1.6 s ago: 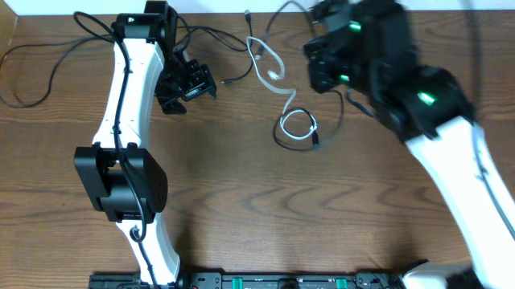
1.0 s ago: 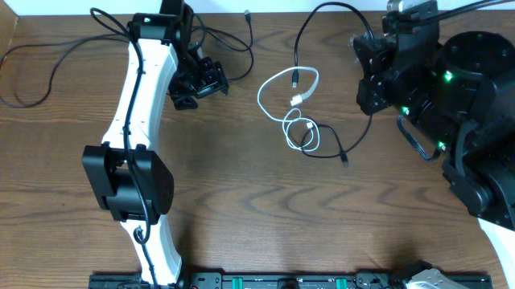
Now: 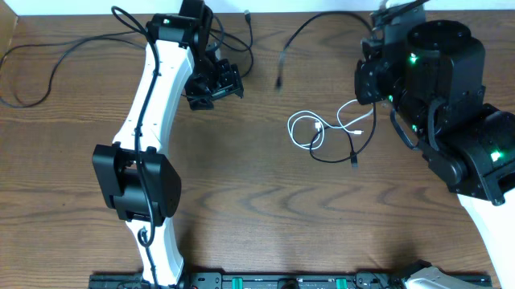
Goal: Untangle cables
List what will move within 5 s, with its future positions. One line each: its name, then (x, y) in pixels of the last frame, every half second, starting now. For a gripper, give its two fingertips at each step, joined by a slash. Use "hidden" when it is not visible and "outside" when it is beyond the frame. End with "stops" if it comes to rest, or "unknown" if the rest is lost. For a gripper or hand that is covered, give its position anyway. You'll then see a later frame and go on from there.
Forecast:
short black cable: (352, 92) (368, 91) (384, 89) (395, 87) (396, 85) (388, 75) (377, 81) (358, 84) (336, 84) (297, 81) (289, 82)
white cable: (323, 127) (327, 126) (332, 124) (335, 124) (336, 124) (336, 124) (333, 142) (326, 145) (318, 143) (313, 136) (315, 141)
robot's left gripper: (213, 106)/(241, 96) (237, 94)/(265, 95) (308, 109)/(332, 128) (345, 108)/(362, 129) (358, 115)/(367, 127) (361, 122)/(362, 123) (362, 100)/(364, 101) (359, 81)/(361, 83) (344, 23)/(346, 25) outside outside
robot's right gripper: (366, 43)/(366, 43) outside outside outside outside (452, 3)/(452, 3) (480, 38)/(484, 44) (471, 47)/(484, 62) (417, 62)/(436, 70) (348, 106)/(371, 98) (304, 130)/(328, 109)

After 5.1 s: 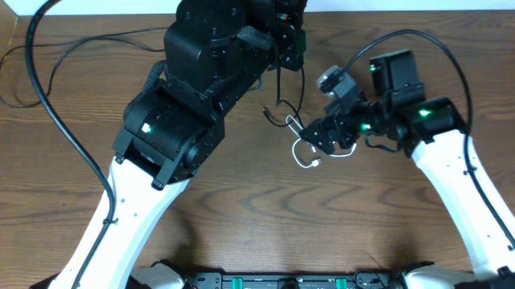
short black cable: (290, 82) (287, 82) (279, 83) (273, 83) (277, 79) (281, 75) (284, 69) (285, 62) (291, 68) (289, 72) (263, 75)
white cable: (315, 143) (313, 139) (310, 143) (307, 147) (304, 138) (300, 129) (309, 122) (337, 117) (324, 147) (314, 170) (313, 177)
robot's left gripper: outside outside outside outside outside outside outside outside outside outside (245, 3)/(247, 3)
robot's right gripper: (301, 133)/(323, 112) (302, 137)/(308, 131) (316, 134)/(317, 134) (313, 134)/(337, 121) (312, 114)/(345, 107) (294, 90)/(329, 83) (297, 73)/(297, 73) (348, 57)/(348, 57) (344, 84)/(344, 84) (339, 101)/(339, 101) (354, 96)/(359, 103)

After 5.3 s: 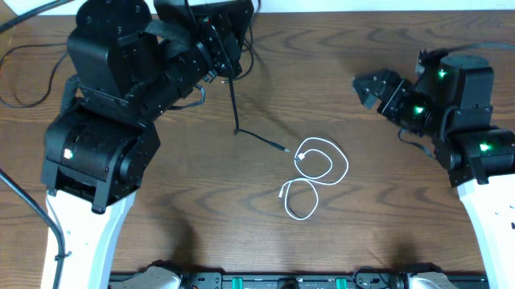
short black cable: (235, 80) (243, 92) (253, 100) (251, 100) (266, 98) (281, 95) (296, 92) (309, 91) (313, 99) (309, 105) (305, 109)
robot's left gripper: (247, 9)/(249, 9) (275, 26)/(276, 26) (282, 34)/(283, 34) (288, 44)/(289, 44) (302, 58)/(304, 59) (247, 53)/(269, 53) (243, 30)/(273, 33) (251, 71)/(278, 73) (290, 76)/(310, 94) (306, 72)/(320, 89) (314, 70)/(324, 82)
robot's right gripper: (355, 80)/(383, 97) (311, 68)/(342, 45) (287, 67)/(305, 40) (286, 65)/(307, 32) (297, 46)/(297, 46) (296, 51)/(296, 51) (303, 51)/(303, 51) (327, 29)/(327, 29) (334, 25)/(334, 25) (330, 22)/(330, 22) (323, 28)/(323, 28)

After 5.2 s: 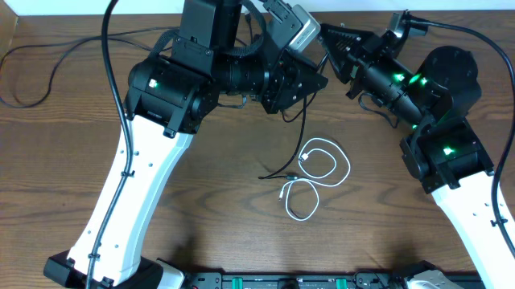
short black cable: (304, 111) (303, 110) (289, 104) (262, 88) (230, 78) (183, 84) (129, 103) (103, 111) (90, 123) (79, 135) (80, 136)
robot's left gripper: (316, 71)/(324, 83) (319, 75)/(320, 77) (303, 54)/(304, 55) (267, 19)/(268, 20) (202, 14)/(204, 13) (128, 40)/(130, 39) (53, 67)/(54, 65) (15, 87)/(16, 85) (3, 119)/(4, 118) outside (13, 145)/(30, 116)
robot's right gripper: (320, 30)/(320, 30) (317, 33)/(317, 33) (324, 36)/(332, 54) (340, 71)/(363, 91) (346, 72)/(371, 91) (344, 73)/(368, 92) (344, 73)/(368, 92) (344, 73)/(368, 92) (341, 71)/(364, 89) stops

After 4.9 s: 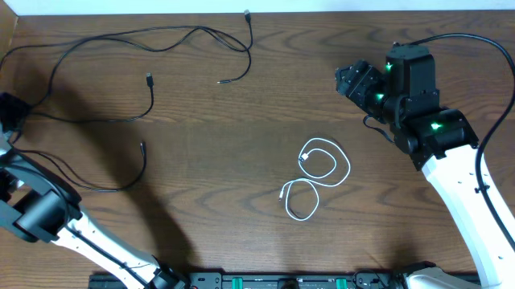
short black cable: (80, 136) (80, 136) (80, 136) (80, 135) (80, 126) stops
robot's left gripper: (8, 138)/(25, 110) (29, 175)/(45, 141) (75, 199)/(87, 170) (92, 188)/(93, 185) (99, 153)/(99, 151) (99, 170)/(100, 143) (61, 113)/(65, 103) (106, 85)/(107, 83) (121, 102)/(122, 102) stops
robot's right gripper: (340, 71)/(363, 90) (339, 74)/(364, 92) (339, 77)/(365, 94) (339, 77)/(365, 94) (339, 78)/(365, 96) (339, 78)/(365, 96) (339, 78)/(366, 97) (336, 79)/(363, 97) stops

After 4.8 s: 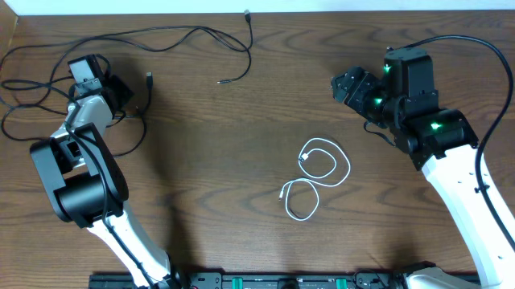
short black cable: (80, 123) (80, 123) (80, 127) (80, 130) (80, 131) (80, 131) (80, 131) (81, 131) (83, 132) (89, 135) (89, 135)
robot's left gripper: (117, 94)/(118, 93) (122, 103)/(123, 102) (130, 127)/(131, 126) (124, 127)/(125, 126) (131, 98)/(132, 97) (142, 98)/(154, 90) (143, 100)/(144, 100) (145, 114)/(146, 113) (151, 122)/(152, 121) (138, 104)/(140, 103) (75, 156)/(75, 155)

